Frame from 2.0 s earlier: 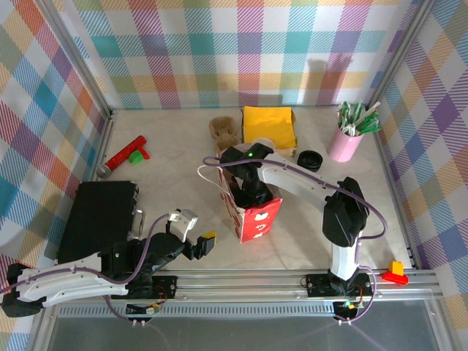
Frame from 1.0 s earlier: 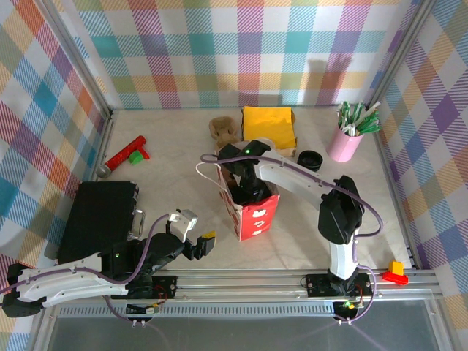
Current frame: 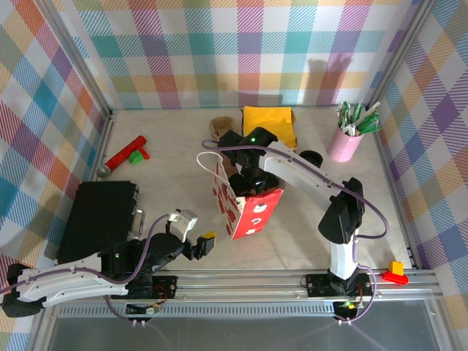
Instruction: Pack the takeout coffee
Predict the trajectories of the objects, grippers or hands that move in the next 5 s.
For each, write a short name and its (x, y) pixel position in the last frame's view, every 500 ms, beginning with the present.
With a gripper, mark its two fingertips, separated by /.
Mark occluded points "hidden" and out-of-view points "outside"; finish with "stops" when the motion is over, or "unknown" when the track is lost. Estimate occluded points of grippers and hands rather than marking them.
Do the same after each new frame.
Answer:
robot's left gripper: (194, 217)/(214, 231) (205, 217)/(224, 232) (223, 211)/(242, 226) (220, 216)/(236, 226) (219, 218)/(236, 228) (207, 204)/(225, 211) (208, 187)/(226, 183) (202, 193)/(217, 188) stops
robot's right gripper: (237, 200)/(264, 189) (238, 202)/(264, 190) (237, 204)/(263, 192) (235, 202)/(262, 190) (232, 199)/(259, 187) (233, 199)/(260, 187) (233, 199)/(259, 187) (234, 198)/(260, 186) (232, 195)/(259, 185) (228, 185)/(256, 177) (227, 179)/(255, 172)

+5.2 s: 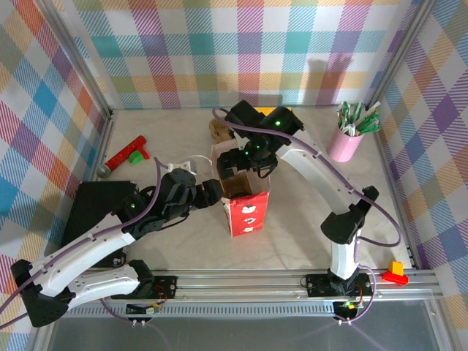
white wrapped straw: (346, 127) hidden (346, 127) (346, 127) (346, 127) (345, 128) (345, 128) (325, 126) (301, 124) (271, 132) (252, 164)
robot's left gripper: (201, 191)/(219, 186) (201, 184)/(222, 180) (191, 175)/(214, 172) (191, 166)/(215, 168) (194, 166)/(218, 170) (194, 166)/(219, 171) (194, 166)/(219, 171) (194, 167)/(218, 172) (190, 166)/(215, 171) (186, 167)/(210, 171) (184, 168)/(209, 172)
robot's right gripper: (227, 174)/(256, 167) (247, 147)/(275, 144) (327, 124)/(351, 130) (344, 113)/(358, 119) (344, 113)/(351, 115) (345, 117)/(349, 118) (348, 115)/(349, 115) (353, 107)/(354, 107) (351, 95)/(352, 95) (301, 118)/(301, 118) (268, 146)/(269, 146)

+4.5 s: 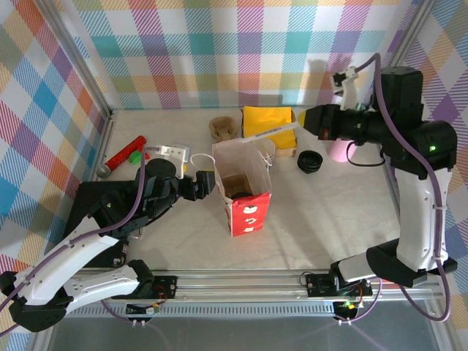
white wrapped straw: (271, 132) (252, 164) (236, 189) hidden hidden hidden hidden hidden hidden hidden hidden
yellow napkin: (269, 127) (269, 127) (269, 127) (269, 127) (269, 127) (269, 127) (269, 128) (269, 128) (270, 120) (273, 101) (276, 81)
robot's right gripper: (300, 118)/(301, 119) (268, 146)/(268, 146) (239, 156)/(251, 152) (282, 107)/(297, 108) (282, 113)/(298, 114) (272, 128)/(289, 128) (270, 134)/(287, 134) (273, 137)/(283, 137) (277, 133)/(281, 132) (284, 101)/(286, 101) (291, 88)/(292, 88)

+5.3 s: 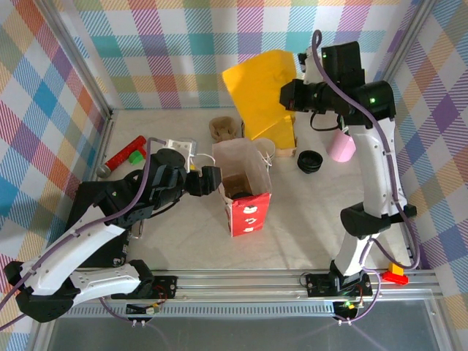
yellow napkin: (261, 91) (226, 135) (229, 156) (234, 163) (239, 171) (241, 176) stops
robot's left gripper: (194, 168)/(217, 170) (193, 172)/(216, 174) (192, 175)/(215, 177) (187, 176)/(210, 177) (185, 177)/(208, 179) (181, 179)/(204, 180) (163, 167)/(191, 166) (125, 171)/(153, 160) (130, 185)/(156, 178) (146, 180)/(171, 177) (143, 173)/(168, 169)
robot's right gripper: (280, 97)/(281, 97) (250, 136)/(250, 136) (245, 164)/(246, 164) (248, 174)/(249, 174) (249, 181)/(250, 180) (238, 172)/(252, 168) (257, 145)/(282, 140) (321, 156)/(352, 161) (320, 178)/(346, 182) (309, 169)/(333, 169) (308, 170)/(332, 170)

